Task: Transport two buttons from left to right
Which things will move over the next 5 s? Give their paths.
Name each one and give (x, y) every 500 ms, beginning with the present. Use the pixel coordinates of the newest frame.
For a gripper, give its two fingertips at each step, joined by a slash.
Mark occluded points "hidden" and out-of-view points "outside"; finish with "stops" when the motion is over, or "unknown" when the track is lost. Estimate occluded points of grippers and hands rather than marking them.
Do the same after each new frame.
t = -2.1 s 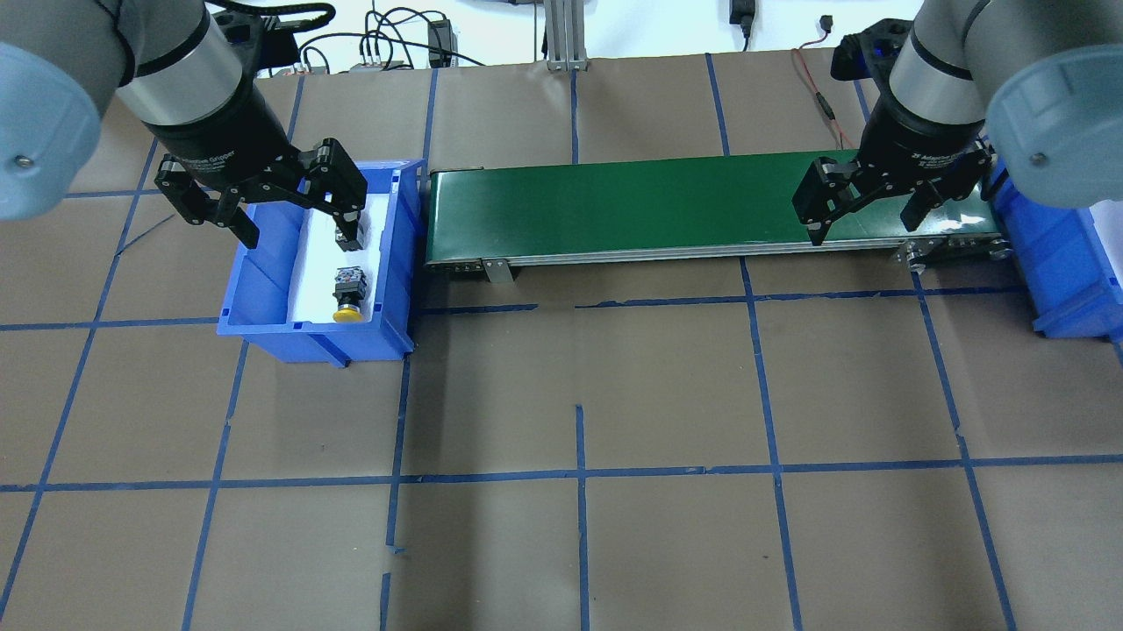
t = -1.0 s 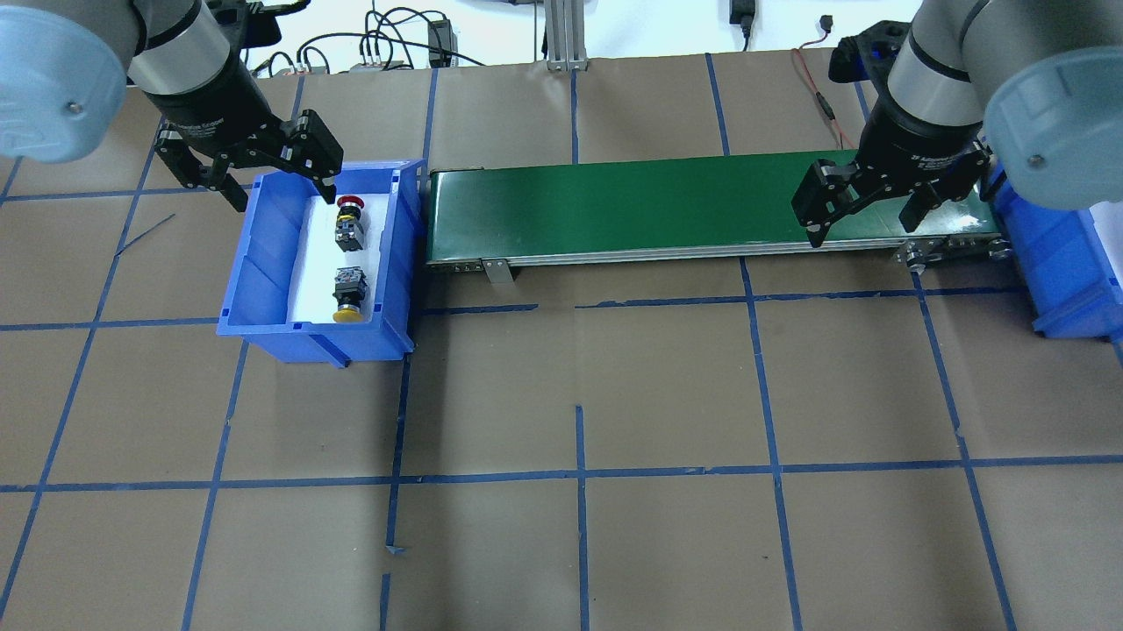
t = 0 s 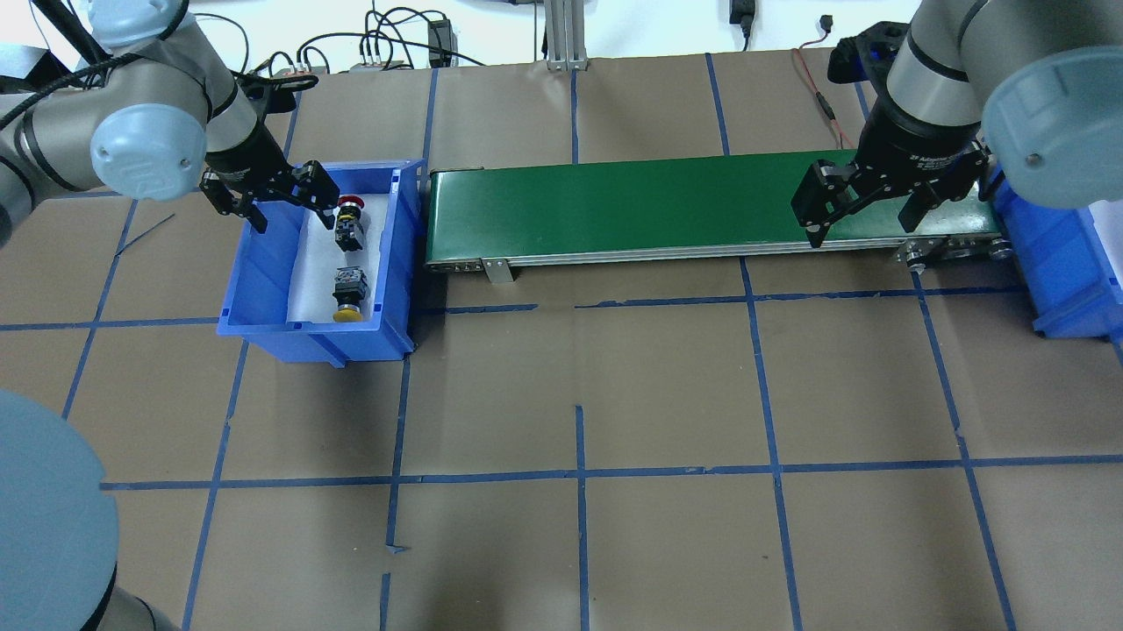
red push button: (349, 223) (349, 223) (349, 223) (349, 223) (349, 223) (349, 223) (349, 222) (348, 221) (343, 217) (329, 207) (333, 193)
robot's left gripper: (265, 226)/(328, 222) (274, 212)/(335, 207) (281, 208)/(342, 202) (296, 209)/(354, 201) (320, 217)/(376, 208) (324, 225)/(379, 215) (325, 231)/(380, 221) (334, 235)/(375, 228) (339, 228)/(359, 225) (320, 224)/(342, 221) (312, 205)/(335, 201)

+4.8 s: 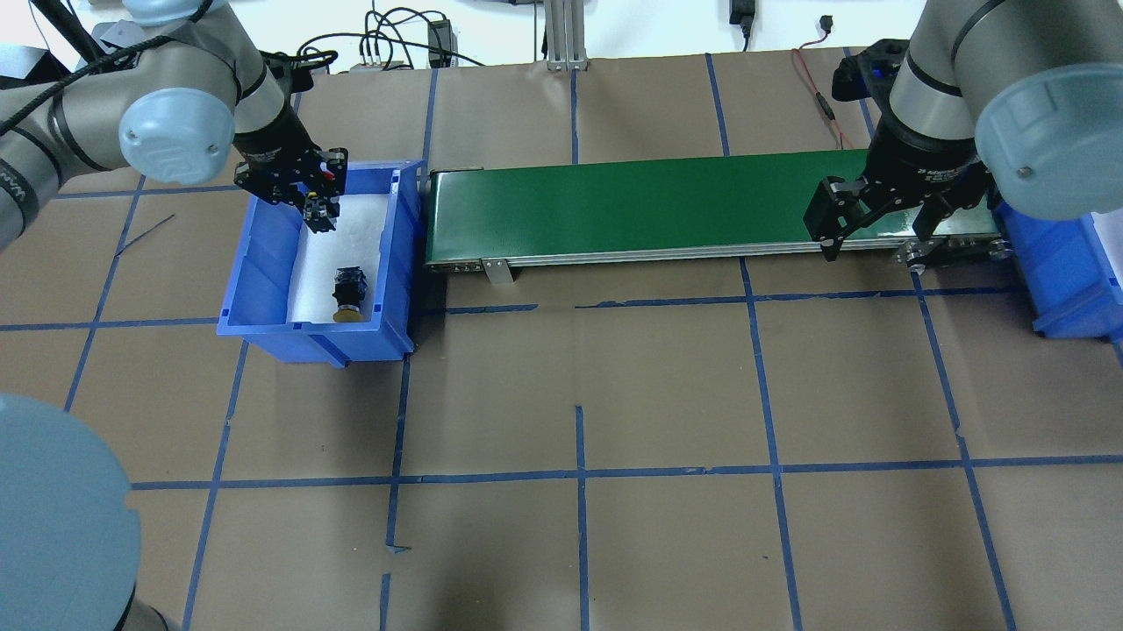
red push button: (319, 200) (358, 180) (403, 172) (445, 180) (466, 190) (472, 197) (476, 203) (481, 207) (492, 207) (499, 207) (509, 207)
robot's left gripper: (312, 213)/(335, 210) (332, 192)/(356, 189) (405, 185)/(428, 181) (449, 196)/(471, 192) (458, 199)/(480, 195) (463, 205)/(484, 202) (468, 211)/(489, 208) (469, 217)/(492, 214) (448, 205)/(505, 198) (413, 180)/(479, 171) (330, 177)/(398, 167)

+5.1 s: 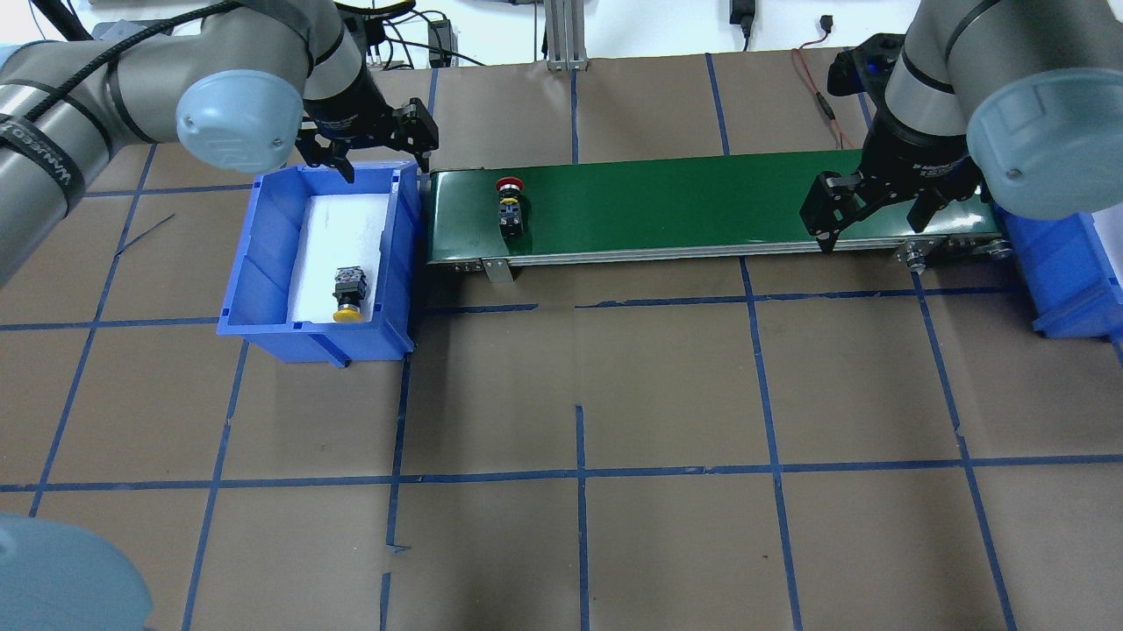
red push button: (511, 207) (526, 205) (537, 205) (545, 203) (555, 203) (565, 203) (574, 203) (580, 202) (592, 202) (602, 202) (611, 202)
yellow push button: (349, 294) (349, 294) (349, 294) (349, 294) (349, 294) (343, 289) (331, 276) (317, 261) (319, 226) (367, 211) (429, 202)
robot's left gripper: (316, 178)/(384, 169) (284, 208)/(349, 200) (296, 244)/(357, 236) (310, 270)/(369, 261) (317, 288)/(374, 279) (334, 289)/(362, 285) (327, 274)/(353, 271) (306, 248)/(334, 245) (303, 217)/(334, 213) (365, 193)/(397, 187) (441, 189)/(470, 182)

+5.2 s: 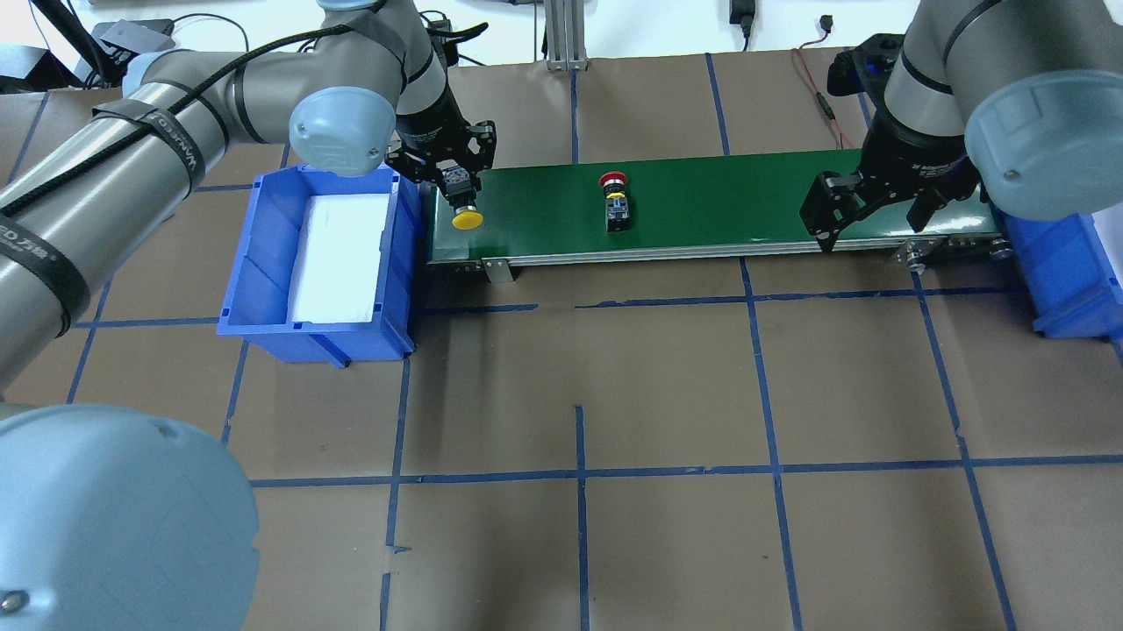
red push button: (616, 202) (623, 201) (632, 200) (644, 200) (653, 200) (661, 199) (671, 198) (680, 198) (690, 198) (735, 185) (815, 160)
yellow push button: (460, 198) (458, 198) (453, 199) (454, 206) (457, 214) (466, 216) (476, 216) (486, 215) (495, 214) (504, 213) (513, 213)
robot's left gripper: (447, 190)/(475, 184) (449, 188)/(476, 183) (440, 189)/(467, 187) (443, 196)/(469, 195) (444, 203)/(471, 201) (418, 177)/(480, 173) (373, 178)/(445, 176) (280, 207)/(365, 202) (256, 210)/(345, 207) (247, 206)/(335, 202) (251, 214)/(339, 211)
robot's right gripper: (826, 246)/(909, 227) (804, 195)/(890, 182) (707, 168)/(788, 162) (683, 171)/(757, 167) (674, 188)/(742, 185) (669, 196)/(734, 196) (668, 193)/(733, 194) (667, 194)/(730, 194) (667, 202)/(728, 202) (682, 205)/(711, 204) (713, 184)/(738, 182)

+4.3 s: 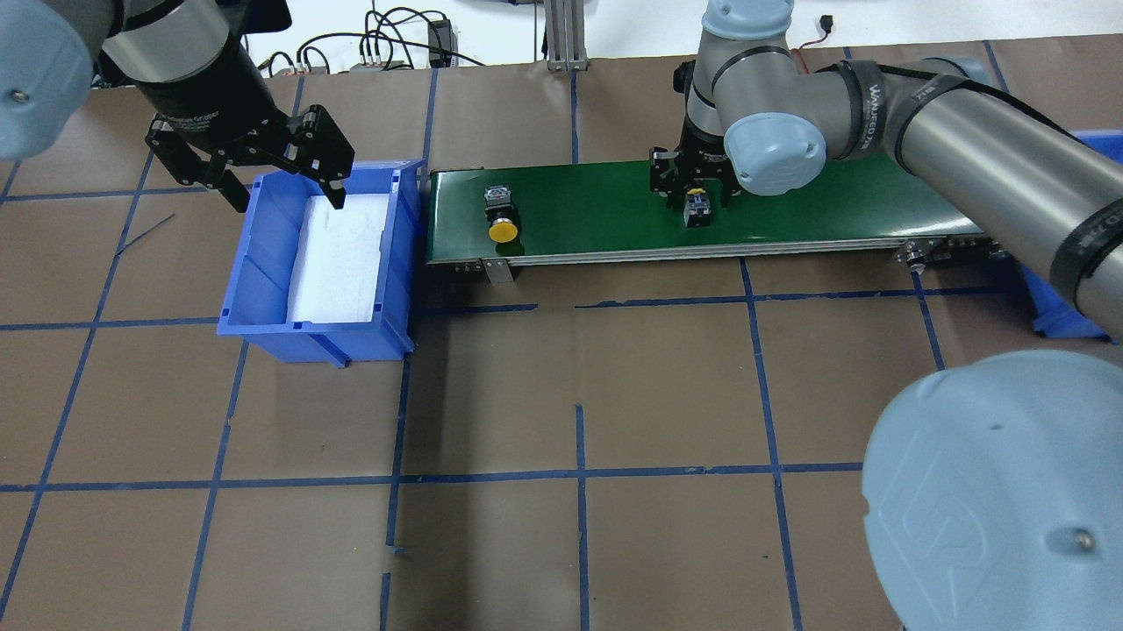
red push button: (695, 198) (775, 173) (856, 147) hidden hidden (1112, 203) (1112, 214) (1112, 224) (1111, 228) stops
yellow push button: (500, 214) (509, 213) (517, 212) (526, 212) (534, 212) (543, 212) (553, 211) (562, 210) (570, 210) (578, 209) (586, 209)
robot's right gripper: (671, 203)/(723, 203) (689, 199)/(712, 198) (788, 160)/(815, 157) (1080, 137)/(1112, 129) outside outside (1118, 227)/outside (1118, 237)/outside outside outside (1046, 112)/outside

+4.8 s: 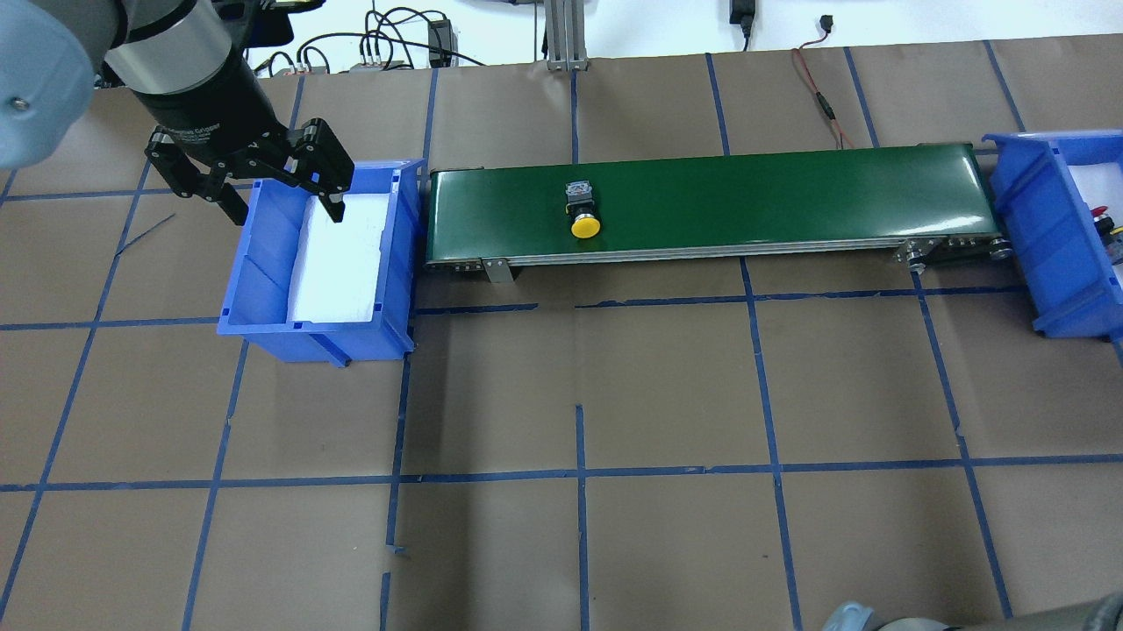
yellow push button: (583, 209) (592, 209) (602, 209) (611, 208) (621, 207) (631, 207) (641, 207) (651, 206) (661, 206) (670, 205) (680, 205)
robot's right gripper: outside (892, 121)/(977, 109) (778, 170)/(856, 161) (742, 163)/(822, 157) (742, 155)/(822, 150) (747, 162)/(829, 159) (761, 176)/(847, 175) (731, 172)/(808, 172) (709, 182)/(778, 185) (684, 191)/(750, 195) (672, 192)/(736, 197)

